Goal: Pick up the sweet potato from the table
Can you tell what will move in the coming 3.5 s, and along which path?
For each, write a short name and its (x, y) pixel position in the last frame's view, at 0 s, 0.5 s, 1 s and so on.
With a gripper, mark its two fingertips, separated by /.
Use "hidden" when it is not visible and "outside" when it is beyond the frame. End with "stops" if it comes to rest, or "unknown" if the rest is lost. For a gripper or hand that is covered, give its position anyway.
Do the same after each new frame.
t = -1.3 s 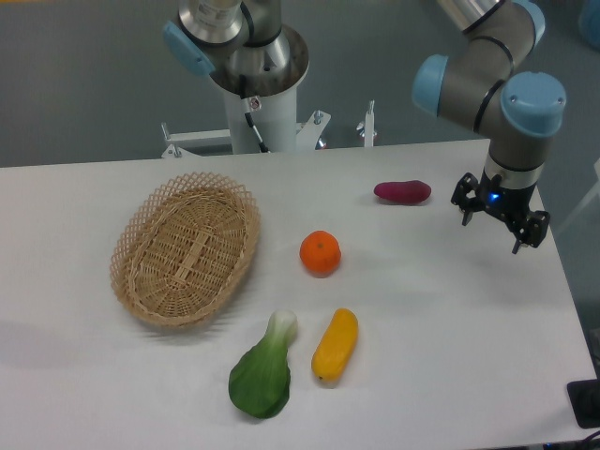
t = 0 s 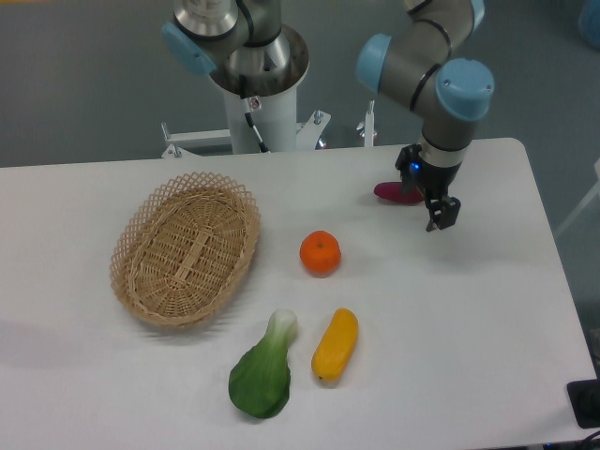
purple sweet potato: (402, 192) (402, 192) (402, 192) (406, 188) (427, 188) (454, 199) (477, 220) (490, 232)
gripper: (427, 229)/(402, 193) (418, 207)/(402, 169) (405, 204)/(390, 167) (400, 198)/(394, 183) (422, 200)/(412, 186) (460, 208)/(447, 197) (486, 237)/(470, 227) (502, 247)/(484, 237)

